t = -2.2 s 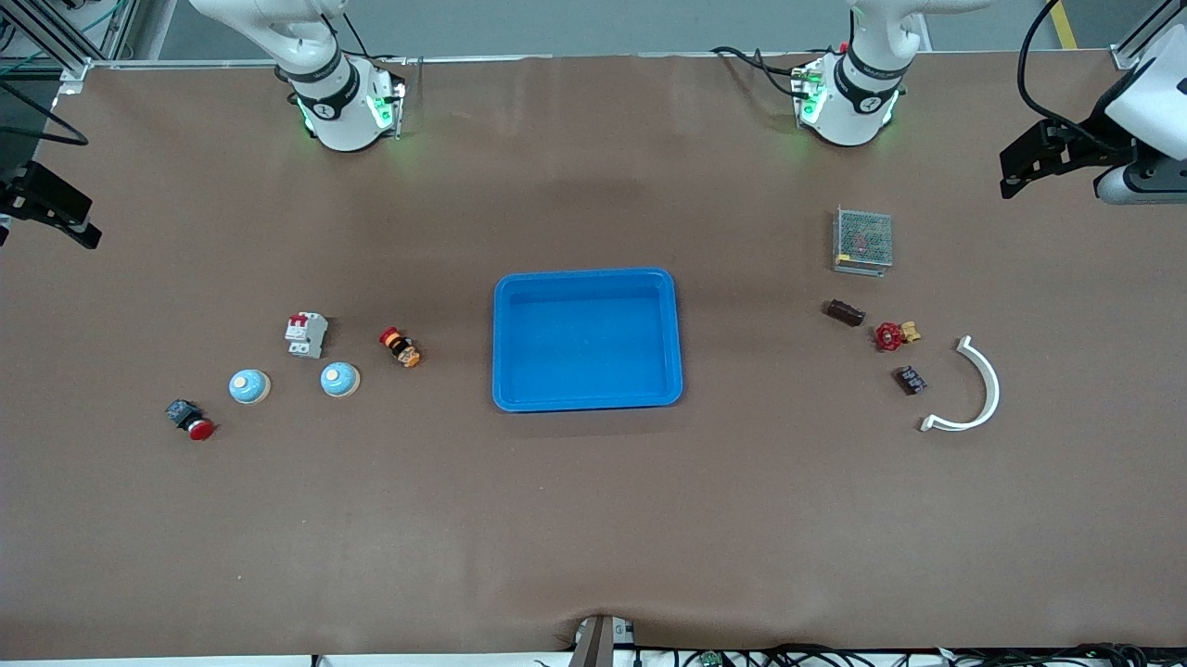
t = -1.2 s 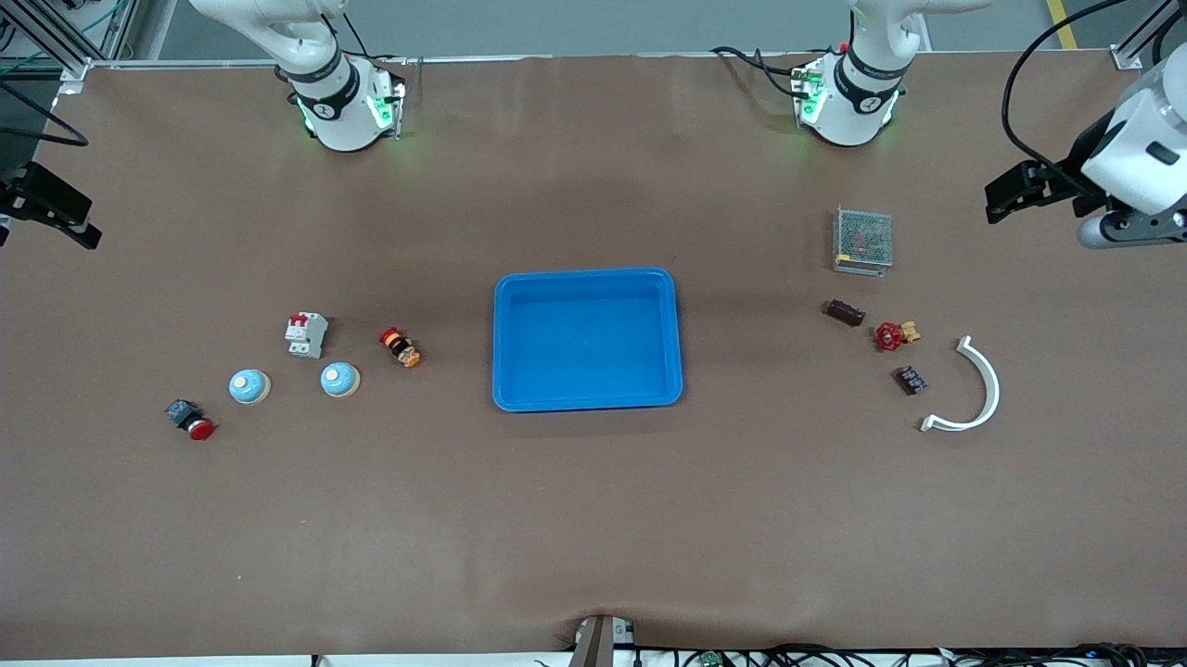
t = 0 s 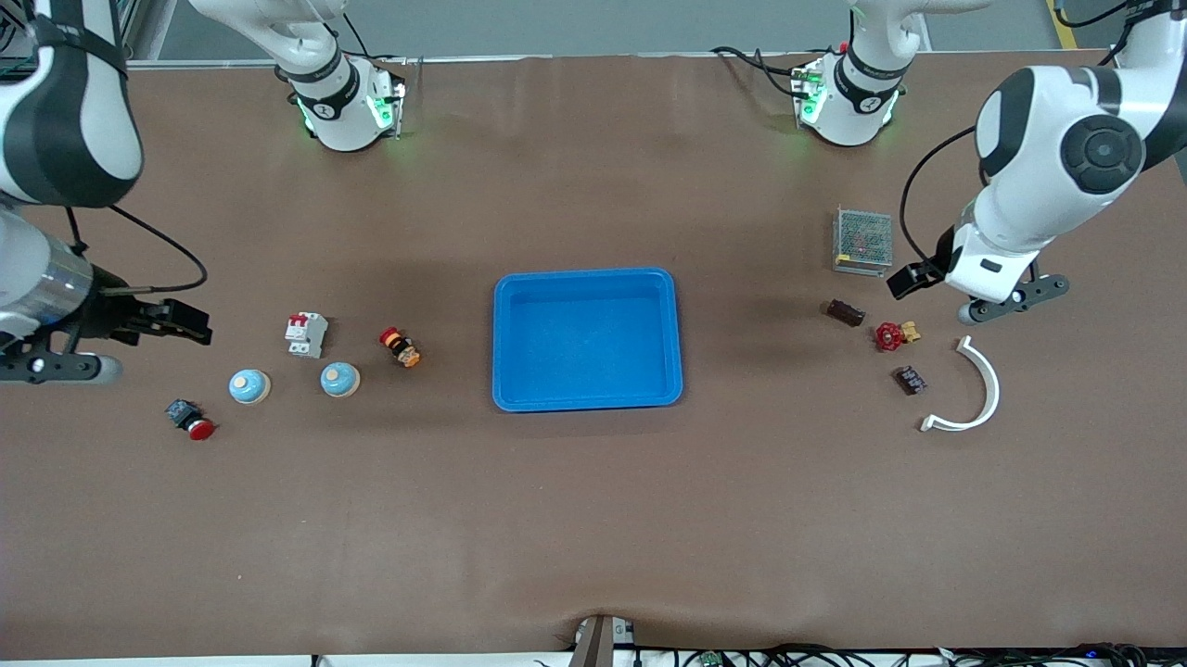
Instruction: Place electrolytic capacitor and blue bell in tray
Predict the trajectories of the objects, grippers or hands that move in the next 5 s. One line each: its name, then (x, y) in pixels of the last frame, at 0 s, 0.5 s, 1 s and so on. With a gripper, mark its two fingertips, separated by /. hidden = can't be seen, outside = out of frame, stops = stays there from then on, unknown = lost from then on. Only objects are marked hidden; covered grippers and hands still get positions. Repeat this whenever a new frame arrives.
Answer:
dark brown electrolytic capacitor: (844, 313) (844, 313) (844, 313) (844, 313) (839, 318) (828, 330) (810, 340) (757, 340) (694, 326) (651, 316) (637, 314)
robot's left gripper: (898, 294)/(952, 275) (855, 305)/(892, 275) (835, 314)/(859, 283) (837, 317)/(854, 293) (843, 321)/(850, 309) (841, 337)/(848, 325) (809, 347)/(816, 334) (758, 350)/(763, 335) (689, 328)/(694, 313) (645, 316)/(649, 302) (637, 310)/(640, 296)
robot's right gripper: (141, 339)/(208, 339) (204, 359)/(262, 357) (243, 372)/(298, 368) (271, 385)/(323, 381) (286, 385)/(336, 381) (301, 383)/(349, 378) (310, 383)/(357, 378) (313, 381)/(359, 376) (314, 383)/(361, 378) stops

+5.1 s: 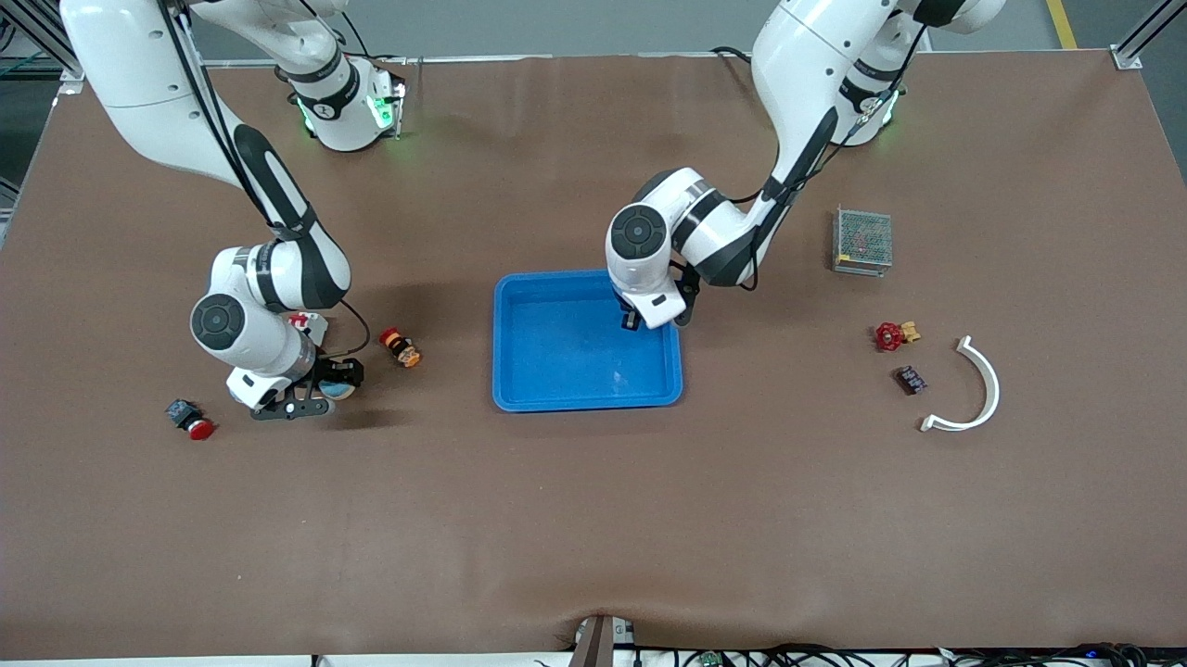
blue bell: (338, 380) (370, 367) (412, 350) (495, 322) (519, 320) (542, 317) (550, 320) stops
black electrolytic capacitor: (911, 380) (911, 380) (911, 380) (911, 380) (911, 380) (911, 380) (911, 380) (911, 380) (911, 380) (911, 384) (906, 403)
robot's left gripper: (635, 313)/(638, 299) (629, 327)/(635, 300) (665, 381)/(674, 334) (770, 397)/(783, 346) (840, 398)/(861, 351) (894, 389)/(924, 348) (908, 386)/(939, 349) (899, 383)/(925, 353) (898, 385)/(921, 359) (904, 385)/(917, 373) (903, 407)/(915, 394)
robot's right gripper: (321, 385)/(355, 382) (324, 376)/(358, 374) (405, 345)/(440, 352) (485, 311)/(519, 323) (521, 304)/(554, 315) (529, 308)/(561, 318) (535, 313)/(566, 324) (536, 315)/(567, 325) stops

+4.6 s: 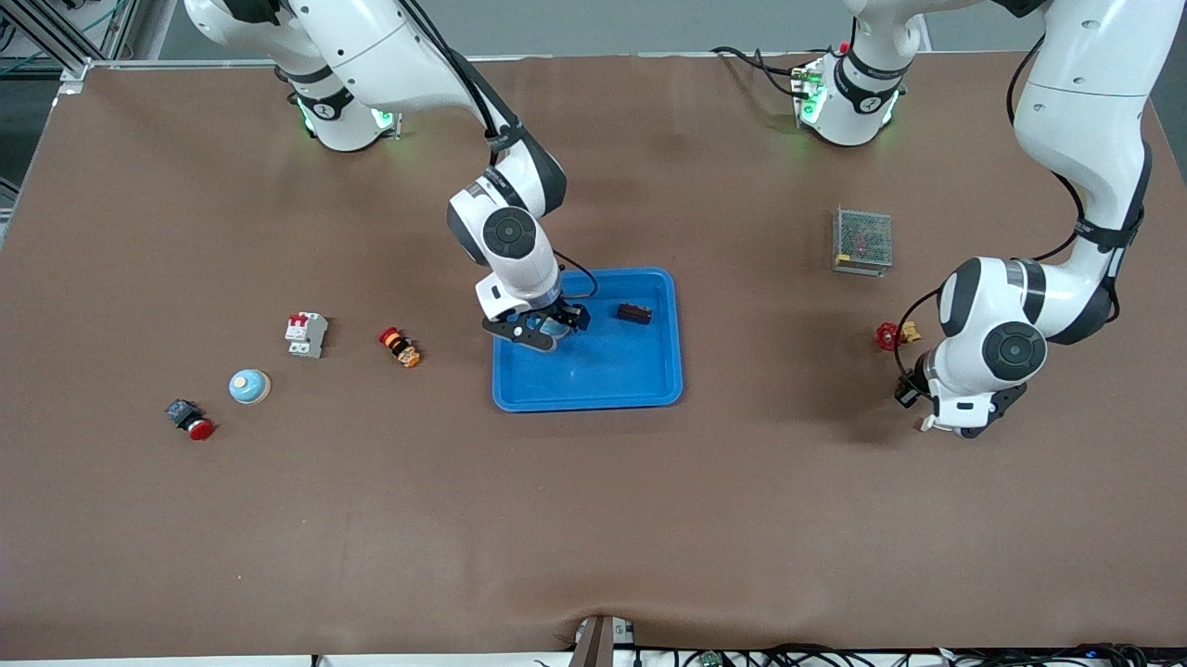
black electrolytic capacitor: (911, 385) (905, 408) (872, 420) (816, 413) (755, 397) (701, 378) (656, 359) (637, 359) (637, 369) stops
robot's left gripper: (906, 388)/(918, 376) (899, 412)/(911, 399) (866, 427)/(878, 415) (808, 425)/(822, 412) (749, 403)/(761, 390) (703, 383)/(714, 368) (650, 357)/(658, 342) (636, 360)/(642, 345) (633, 379)/(643, 351) (653, 417)/(675, 373) (725, 433)/(760, 392)
robot's right gripper: (532, 314)/(575, 327) (533, 312)/(576, 326) (486, 299)/(534, 312) (412, 306)/(466, 313) (343, 324)/(399, 324) (292, 342)/(348, 336) (268, 357)/(323, 347) (227, 373)/(281, 359) (203, 398)/(257, 379) stops

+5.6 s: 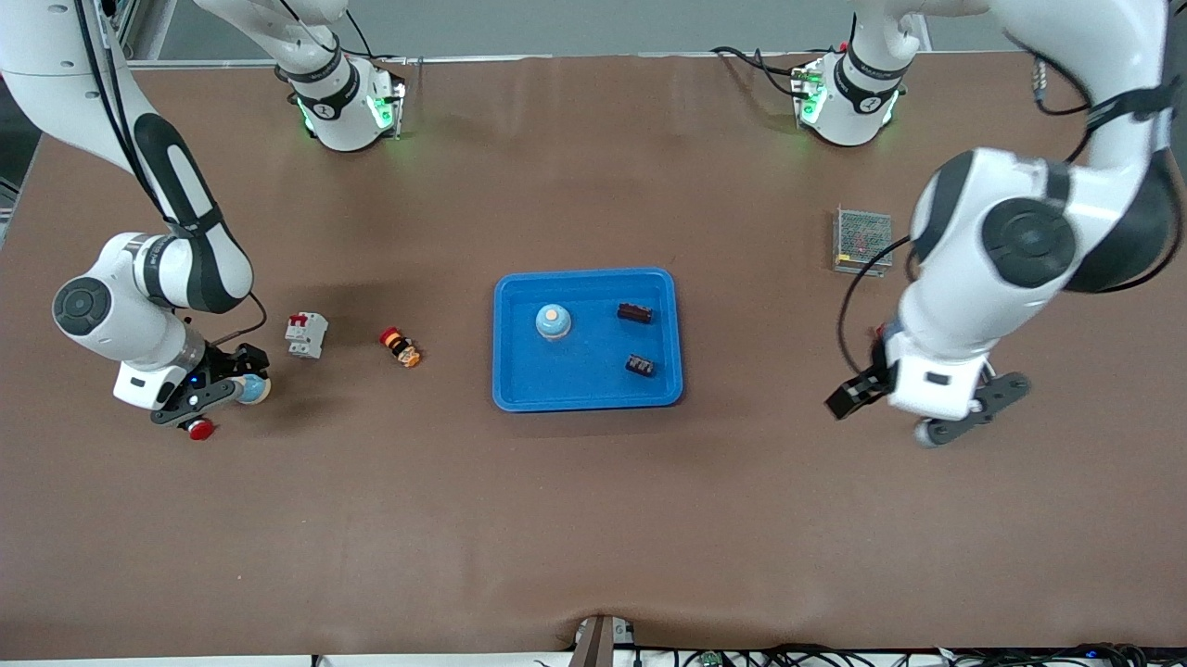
blue bell: (249, 385) (249, 385) (249, 385) (249, 385) (249, 385) (249, 385) (250, 388) (250, 391) (265, 388) (342, 373) (430, 362)
robot's left gripper: (837, 413)/(890, 381) (962, 332)/(1037, 312) (1033, 242)/(1120, 234) (1030, 224)/(1116, 218) (1034, 222)/(1119, 217) (1039, 223)/(1124, 217) (1036, 226)/(1120, 219) (1036, 225)/(1121, 220) (1049, 225)/(1134, 219) stops
robot's right gripper: (213, 397)/(262, 376) (215, 398)/(263, 377) (218, 399)/(265, 378) (223, 400)/(269, 379) (224, 400)/(269, 379) (225, 401)/(271, 381) (237, 402)/(269, 387) (242, 402)/(274, 387) (241, 398)/(275, 384) (330, 374)/(368, 370) (422, 355)/(460, 359)

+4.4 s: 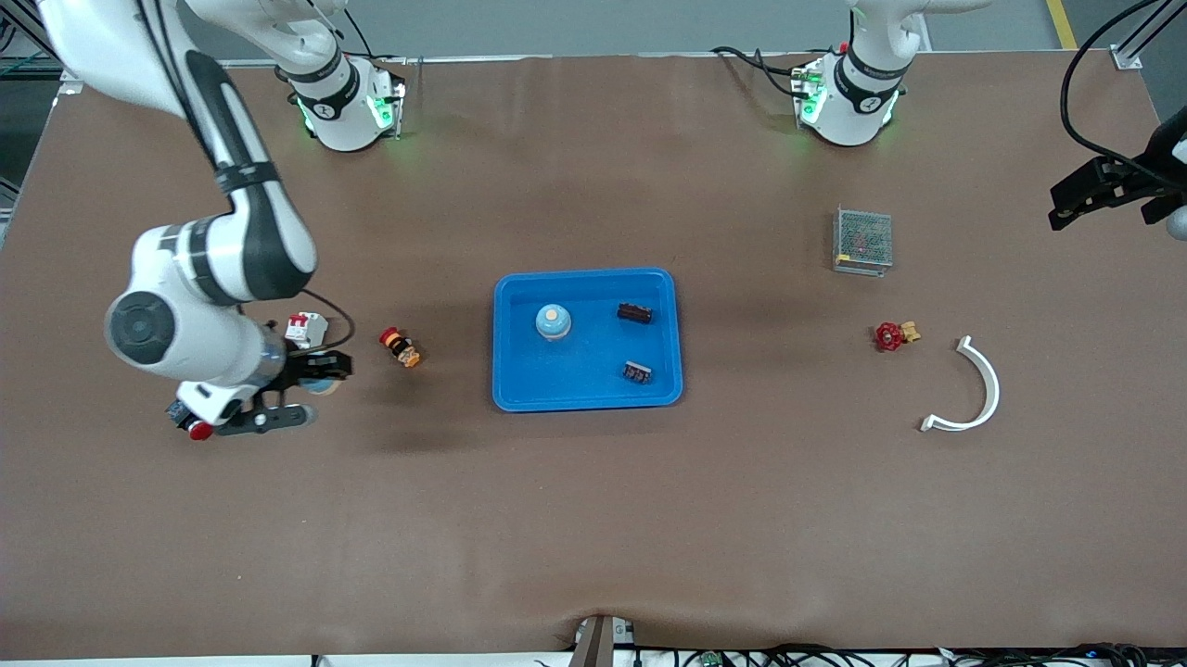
blue bell: (321, 376) (414, 361) (483, 366) (525, 364) (543, 368) stops
robot's right gripper: (303, 381)/(341, 375) (398, 360)/(436, 363) (480, 358)/(516, 365) (504, 359)/(539, 367) (527, 365)/(560, 373) (536, 365)/(569, 371) (538, 365)/(571, 370) (533, 369)/(566, 374) (529, 370)/(576, 377) (496, 330)/(551, 338) (334, 284)/(405, 287)

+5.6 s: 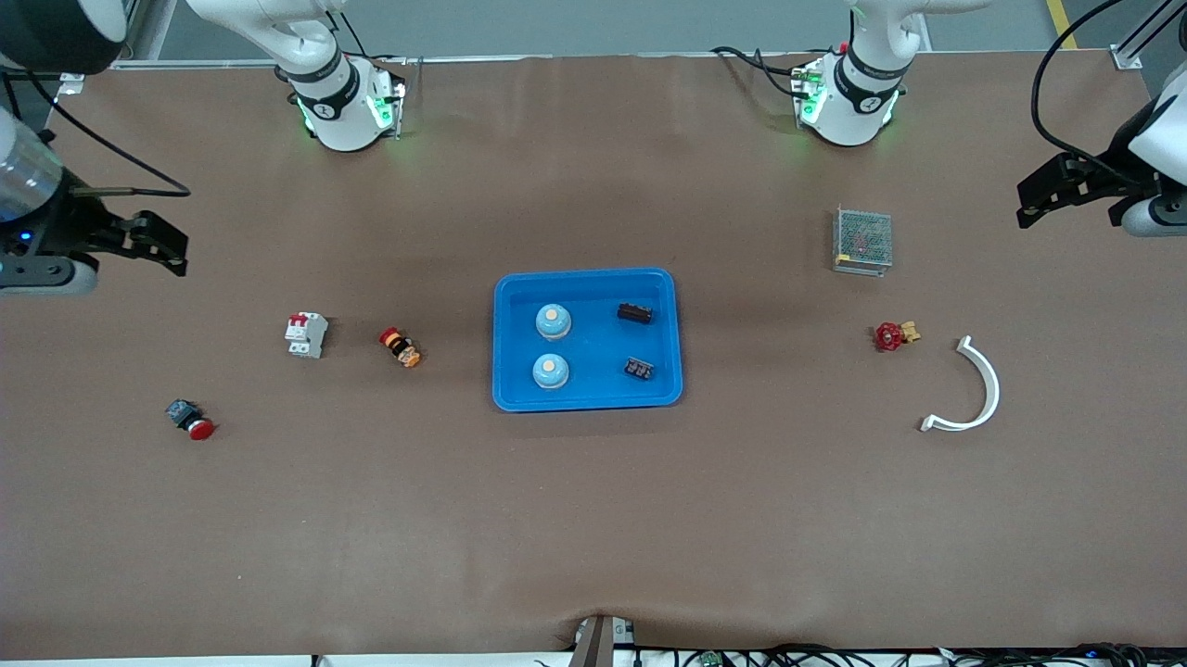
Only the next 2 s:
robot's right gripper: (99, 271)/(180, 270) (30, 277)/(109, 272) (20, 279)/(102, 272) stops

